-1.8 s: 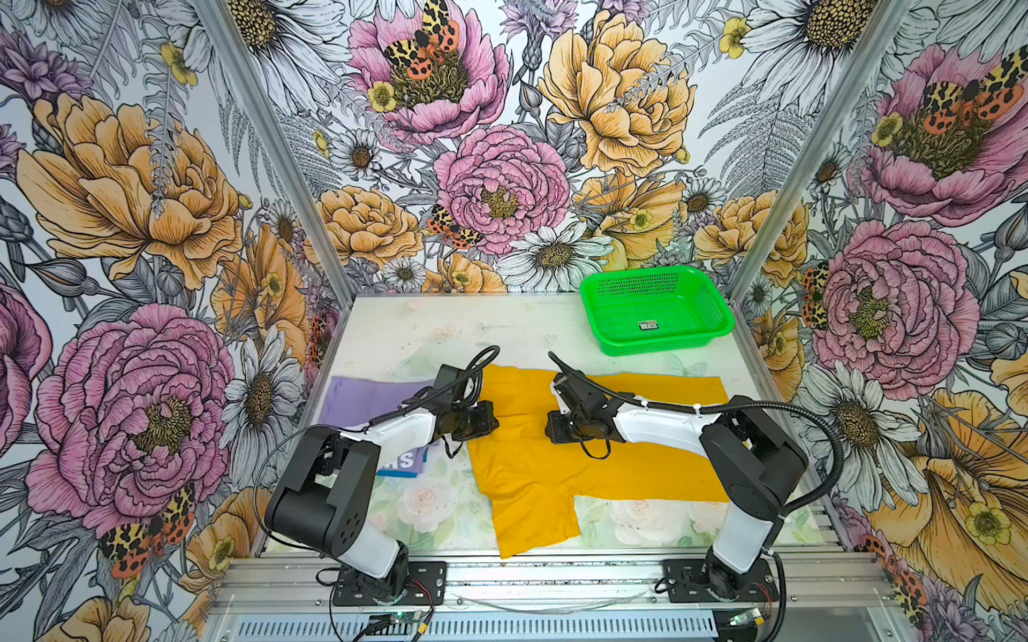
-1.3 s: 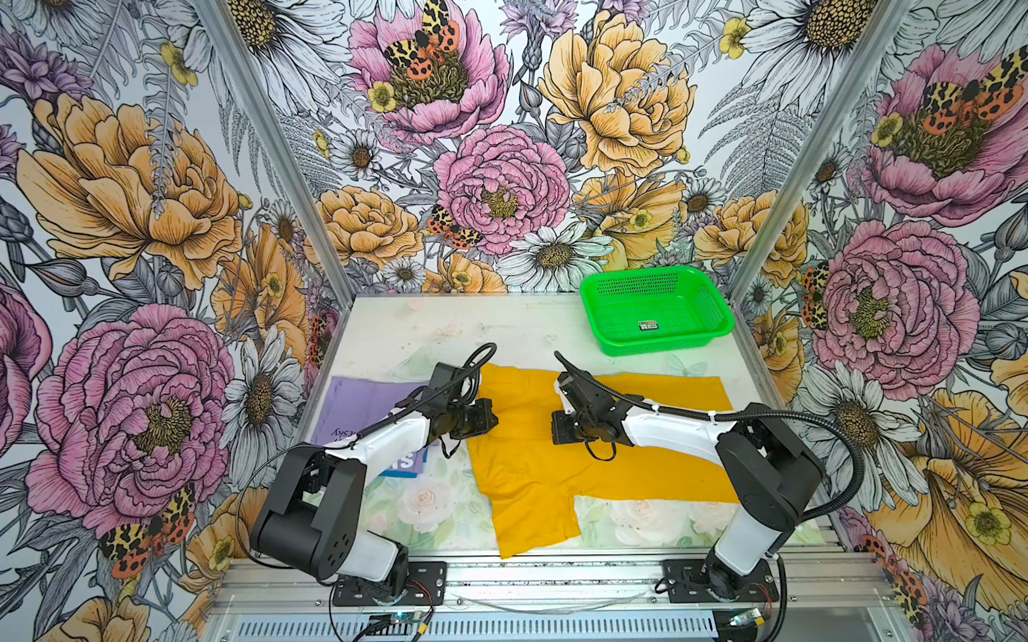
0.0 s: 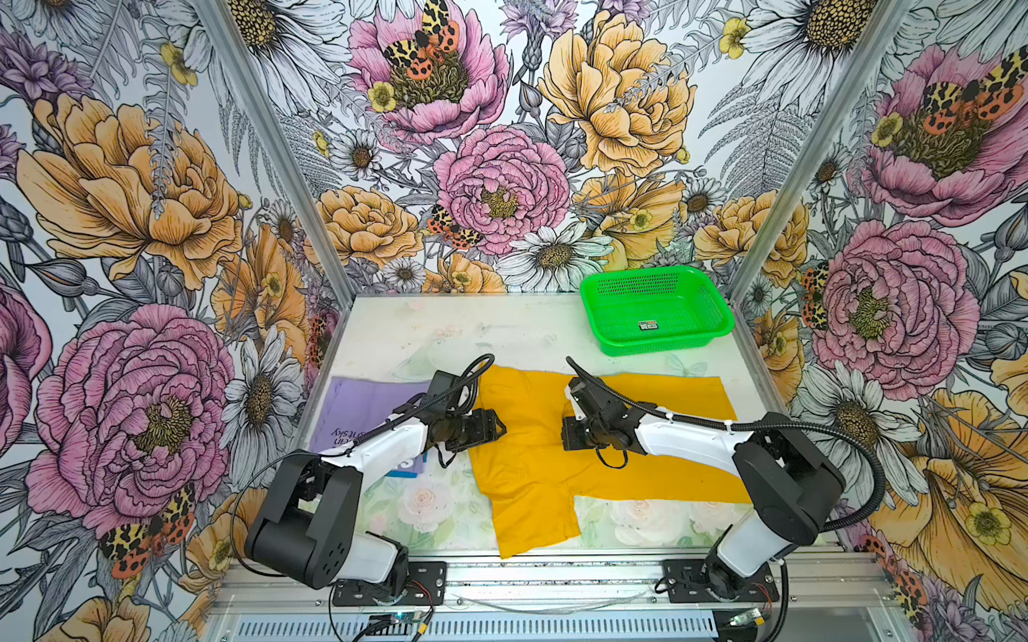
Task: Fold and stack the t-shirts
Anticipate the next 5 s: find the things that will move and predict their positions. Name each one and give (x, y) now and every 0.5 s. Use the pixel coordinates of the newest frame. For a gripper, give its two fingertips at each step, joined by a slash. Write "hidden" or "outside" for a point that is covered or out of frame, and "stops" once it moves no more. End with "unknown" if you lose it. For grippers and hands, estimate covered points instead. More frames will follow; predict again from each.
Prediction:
robot's left gripper: (481, 439)/(505, 431) (492, 438)/(511, 434) (514, 438)/(517, 437) (480, 443)/(508, 433) (485, 535)/(520, 532) (503, 549)/(515, 547) (504, 503)/(505, 502) (514, 485)/(514, 485) (525, 472)/(526, 472) stops
robot's right gripper: (563, 435)/(565, 435) (564, 438)/(569, 438) (562, 437)/(571, 437) (593, 422)/(621, 427) (641, 421)/(678, 440) (683, 410)/(714, 437) (728, 445)/(750, 486) (750, 472)/(770, 512) (767, 496)/(775, 519) (761, 484)/(770, 505) (750, 489)/(751, 490)

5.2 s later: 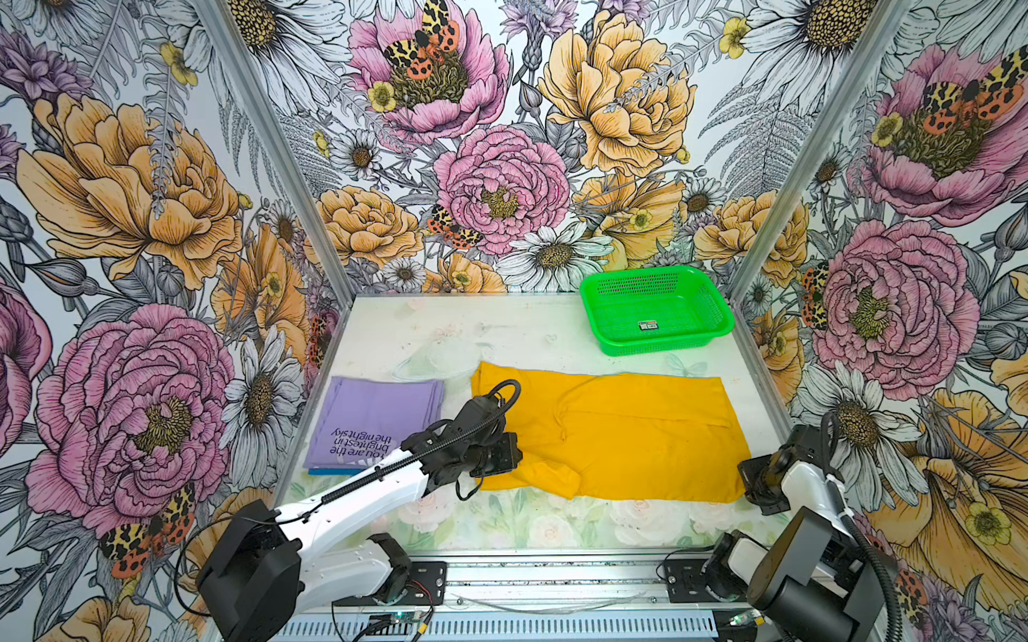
yellow t-shirt: (604, 435) (602, 417) (599, 412) (598, 412) (598, 411) (606, 417) (613, 422) (609, 419) (603, 414) stops
robot's left gripper: (520, 456)/(521, 456) (508, 404)/(509, 404) (507, 379)/(507, 378) (515, 359)/(515, 359) (511, 367)/(512, 367) (509, 423)/(509, 423) (501, 437)/(501, 437) (503, 409)/(503, 408) (507, 387)/(507, 387) (512, 373)/(512, 373) (508, 368)/(509, 368)
robot's right gripper: (748, 487)/(749, 488) (749, 438)/(750, 439) (739, 412)/(740, 413) (738, 416)/(739, 417) (731, 440)/(732, 441) (749, 458)/(749, 459) (764, 465)/(765, 466) (755, 461)/(755, 463) (747, 432)/(748, 433) (744, 427)/(745, 428) (738, 407)/(748, 430)

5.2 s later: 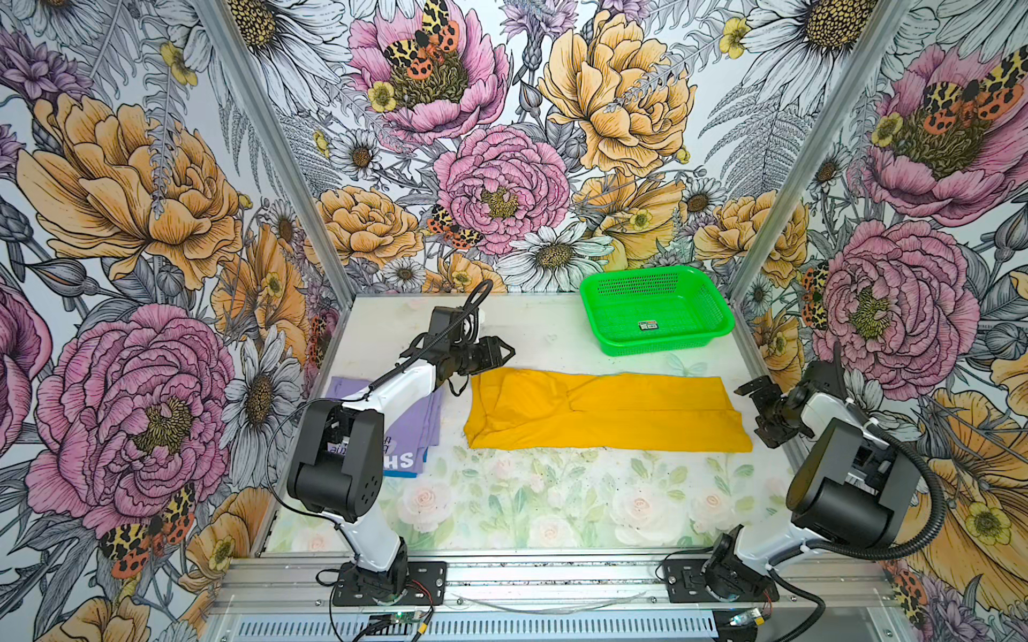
yellow t-shirt: (602, 411) (602, 411) (602, 411) (579, 426) (549, 435) (540, 435) (543, 435) (539, 418) (533, 401) (530, 404) (529, 412)
robot's left gripper: (499, 357)/(515, 352) (499, 380)/(528, 372) (500, 415)/(531, 403) (505, 374)/(535, 362) (520, 334)/(547, 326) (519, 356)/(549, 351) (525, 376)/(556, 369) (527, 339)/(554, 331) (519, 324)/(543, 316) stops
robot's right gripper: (737, 391)/(756, 429) (682, 373)/(714, 396) (645, 410)/(683, 419) (591, 479)/(630, 471) (526, 455)/(564, 449) (560, 460)/(598, 457) (541, 499)/(580, 485) (538, 490)/(579, 479) (523, 432)/(562, 429) (516, 464)/(555, 454) (534, 497)/(574, 485)

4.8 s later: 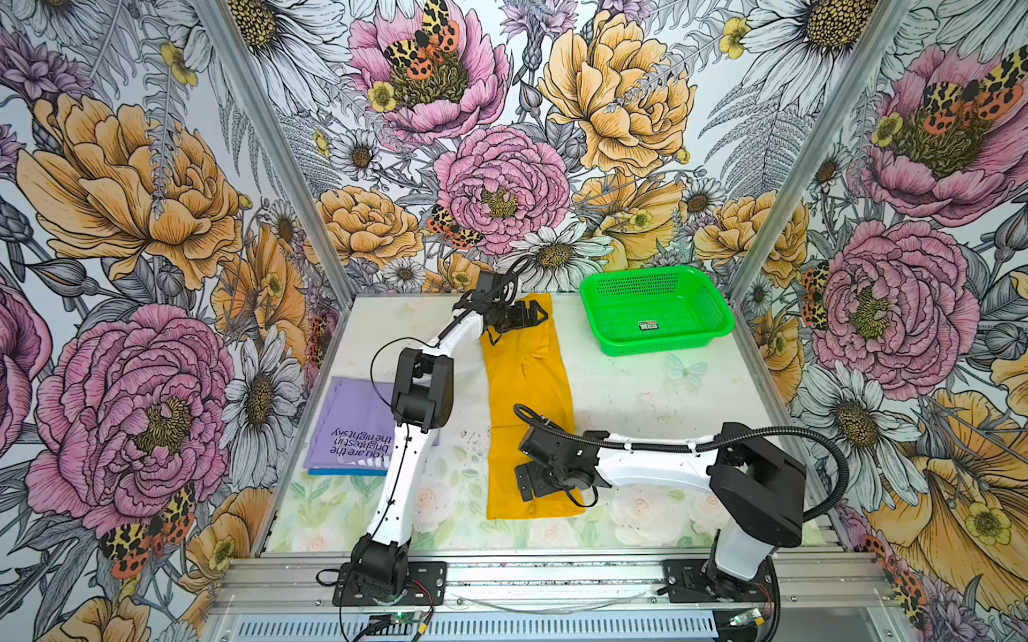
yellow t-shirt: (530, 411) (528, 412) (528, 412) (528, 412) (528, 416) (529, 421) (530, 421) (530, 421) (528, 404) (525, 385) (525, 376)
robot's left gripper: (522, 321)/(547, 315) (502, 328)/(532, 321) (486, 465)/(519, 464) (489, 505)/(505, 503) (499, 530)/(499, 530) (499, 541)/(506, 540) (496, 539)/(515, 536) (503, 538)/(504, 538) (501, 496)/(502, 495) (498, 422)/(498, 422) (498, 391)/(498, 391)
robot's right gripper: (520, 487)/(560, 475) (561, 464)/(601, 460) (589, 454)/(612, 451) (574, 499)/(589, 493) (573, 512)/(578, 510) (594, 515)/(598, 514) (589, 523)/(604, 519) (597, 528)/(598, 528) (574, 481)/(575, 481) (569, 408)/(570, 408) (567, 382)/(568, 382)

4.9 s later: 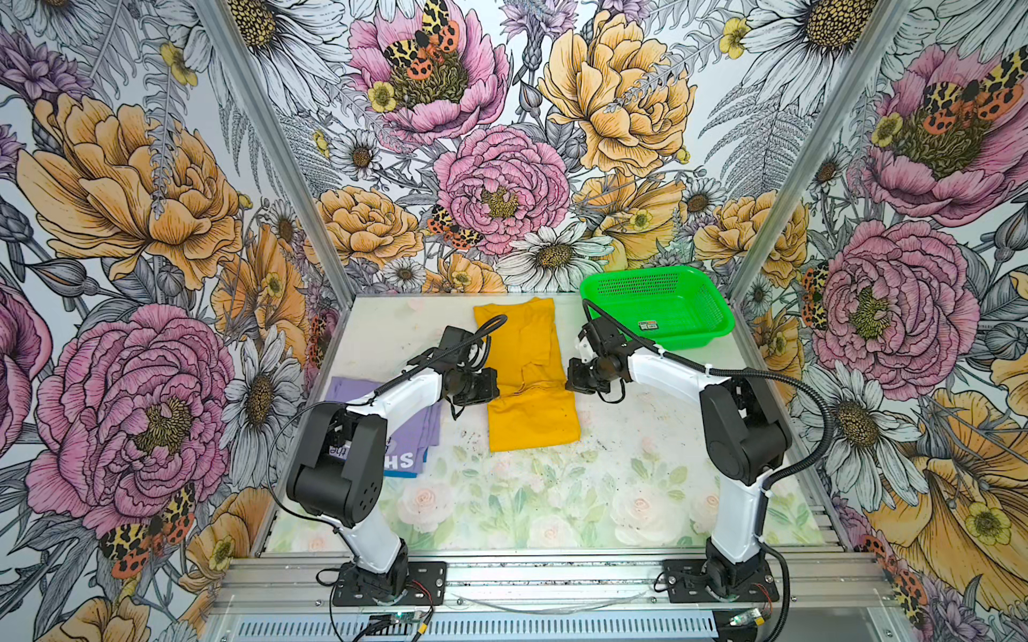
yellow t-shirt: (525, 377) (524, 371) (524, 371) (524, 371) (524, 371) (525, 372) (531, 386) (535, 413) (538, 430) stops
robot's left gripper: (498, 393)/(498, 393) (498, 378)/(498, 378) (482, 373)/(511, 364) (478, 401)/(509, 393) (486, 441)/(511, 434) (500, 443)/(500, 443) (507, 462)/(507, 462) (495, 511)/(521, 509) (482, 457)/(513, 445) (501, 441)/(530, 429) (494, 406)/(524, 397)
robot's right gripper: (568, 385)/(569, 386) (562, 369)/(562, 369) (555, 362)/(576, 367) (567, 396)/(588, 399) (574, 432)/(584, 432) (579, 436)/(580, 436) (589, 451)/(590, 451) (593, 490)/(617, 482) (568, 448)/(604, 443) (574, 434)/(609, 431) (581, 443)/(617, 441)

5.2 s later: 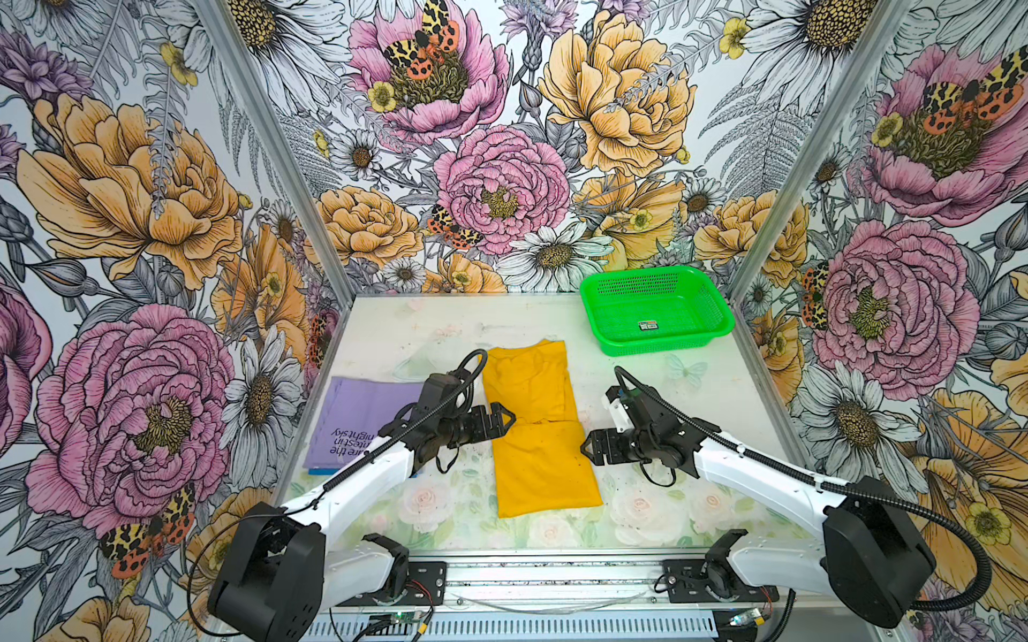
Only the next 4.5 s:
yellow t-shirt: (538, 430) (538, 430) (538, 430) (538, 429) (539, 429) (544, 457) (546, 471) (545, 463) (546, 458) (547, 450)
robot's left gripper: (483, 427)/(515, 419) (492, 506)/(507, 503) (493, 517)/(504, 514) (506, 513)/(507, 513) (515, 489)/(515, 488) (513, 502)/(514, 502) (511, 508)/(511, 508) (506, 453)/(506, 453) (511, 411)/(512, 411) (519, 399)/(519, 399)
robot's right gripper: (582, 449)/(612, 446) (590, 488)/(610, 484) (589, 500)/(601, 497) (594, 507)/(595, 507) (591, 494)/(592, 493) (594, 538)/(595, 538) (588, 557)/(589, 556) (592, 477)/(593, 477) (597, 430)/(598, 430) (597, 420)/(598, 420)

